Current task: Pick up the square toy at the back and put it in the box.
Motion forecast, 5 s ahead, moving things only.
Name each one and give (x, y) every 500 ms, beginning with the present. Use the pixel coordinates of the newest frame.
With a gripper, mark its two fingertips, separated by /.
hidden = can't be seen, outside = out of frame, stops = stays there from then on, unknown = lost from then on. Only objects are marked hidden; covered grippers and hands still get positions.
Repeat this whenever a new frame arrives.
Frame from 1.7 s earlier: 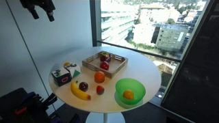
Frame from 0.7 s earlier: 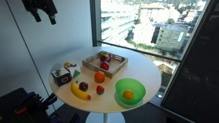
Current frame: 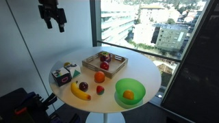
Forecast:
gripper: (62, 32)/(51, 29) (62, 41)/(52, 37) (65, 47)/(56, 43) (69, 50)/(61, 46) (70, 50)/(61, 46) (70, 53)/(62, 49) (73, 57)/(65, 53) (74, 62)/(66, 58) (74, 64)/(67, 61) (75, 65)/(67, 62) (76, 66)/(68, 64)

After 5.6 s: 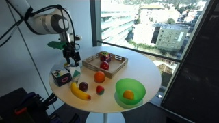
white soft cube with green triangle: (73, 70) (73, 71) (73, 71) (75, 71) (79, 66) (84, 60) (89, 57) (92, 55) (93, 55) stops
gripper: (77, 66)/(70, 64) (78, 68)/(70, 65) (77, 70)/(70, 67) (76, 69)/(73, 68) (80, 64)/(78, 64) (84, 58)/(83, 57) (89, 53)/(88, 53) (94, 52)/(93, 52) stops

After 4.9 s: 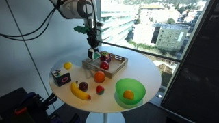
white soft cube with green triangle: (94, 54) (96, 56) (96, 60) stops
gripper: (95, 52)/(94, 51) (96, 54)/(95, 53) (98, 55)/(94, 53) (99, 53)/(93, 51) (93, 51)/(87, 48) (88, 47)/(81, 45) (86, 41)/(78, 40) (85, 36)/(77, 34) (86, 33)/(78, 31) (85, 33)/(75, 31) (83, 30)/(73, 29)

